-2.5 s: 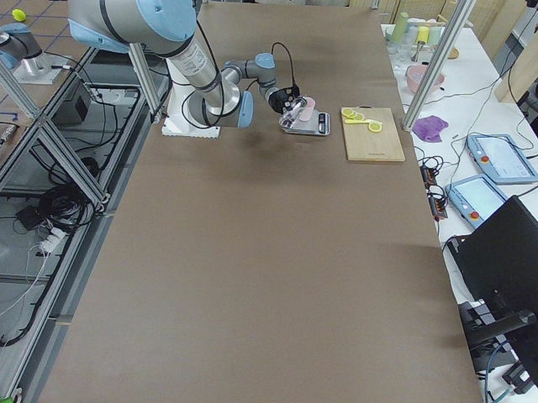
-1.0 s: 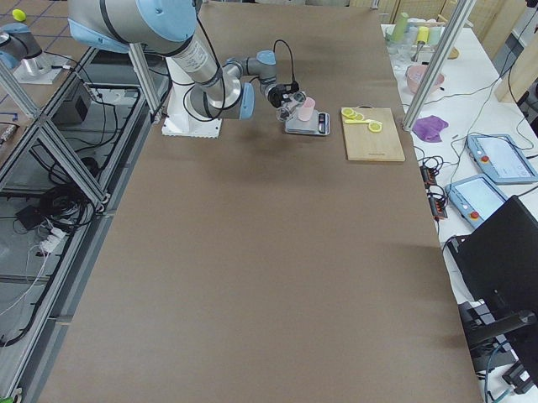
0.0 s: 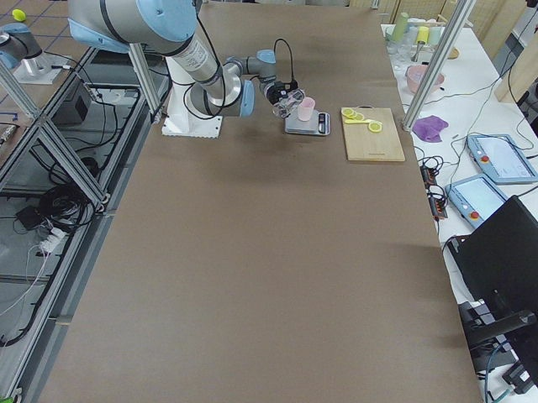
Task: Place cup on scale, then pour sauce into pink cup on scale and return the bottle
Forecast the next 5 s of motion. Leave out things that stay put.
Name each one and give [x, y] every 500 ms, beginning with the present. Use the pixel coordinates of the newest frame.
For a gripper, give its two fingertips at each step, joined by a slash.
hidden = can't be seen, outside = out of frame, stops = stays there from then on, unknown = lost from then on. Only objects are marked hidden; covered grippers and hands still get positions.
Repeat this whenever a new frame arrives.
clear glass sauce bottle: [288, 104] [288, 104] [288, 104] [289, 104] [289, 102] [291, 100] [292, 98] [298, 97] [304, 96] [309, 99] [315, 103]
black robot gripper: [279, 106]/[291, 110] [279, 106]/[291, 110] [279, 106]/[291, 110] [279, 106]/[291, 110] [280, 105]/[292, 108] [282, 104]/[294, 106] [285, 103]/[297, 102] [294, 105]/[301, 100] [304, 107]/[306, 99] [310, 111]/[312, 103] [316, 116]/[318, 107]

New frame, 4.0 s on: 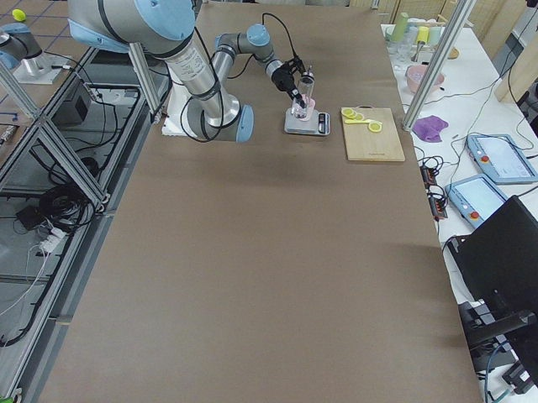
clear glass sauce bottle: [303, 96] [309, 99] [315, 102] [320, 113] [325, 134] [329, 157] [334, 181] [332, 192] [331, 203] [330, 209] [329, 213]
black robot gripper: [303, 107]/[306, 99] [310, 111]/[312, 103] [316, 115]/[318, 107] [321, 128]/[322, 119] [326, 149]/[326, 139] [330, 173]/[329, 162] [334, 197]/[332, 185] [332, 207]/[331, 196] [329, 217]/[330, 206] [328, 222]/[329, 211] [328, 226]/[328, 215]

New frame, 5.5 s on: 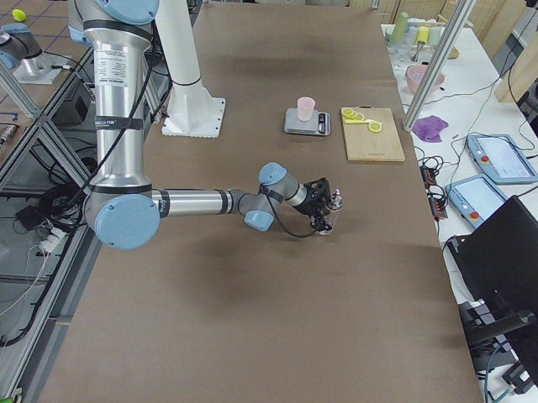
black robot gripper: [327, 230]/[328, 219] [326, 231]/[327, 219] [326, 232]/[327, 219] [323, 233]/[324, 219] [315, 233]/[317, 221] [307, 233]/[309, 223] [303, 243]/[305, 236] [302, 265]/[305, 258] [309, 283]/[314, 277] [337, 292]/[341, 287] [322, 298]/[326, 293]

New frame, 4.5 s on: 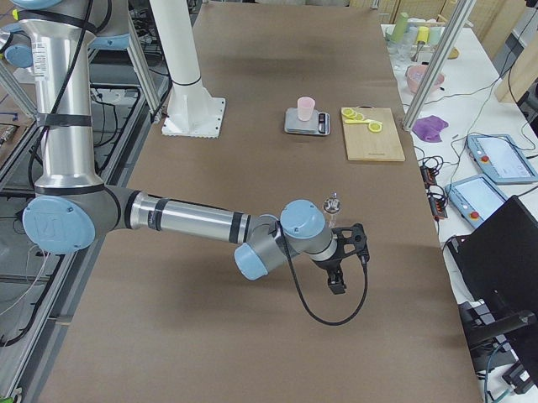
black robot gripper: [339, 293]/[343, 288] [321, 299]/[324, 294] [303, 305]/[306, 299] [285, 310]/[287, 305] [285, 309]/[287, 303] [285, 307]/[287, 301] [284, 306]/[286, 300] [283, 306]/[285, 300] [282, 306]/[283, 300] [280, 306]/[282, 301] [275, 307]/[277, 301]

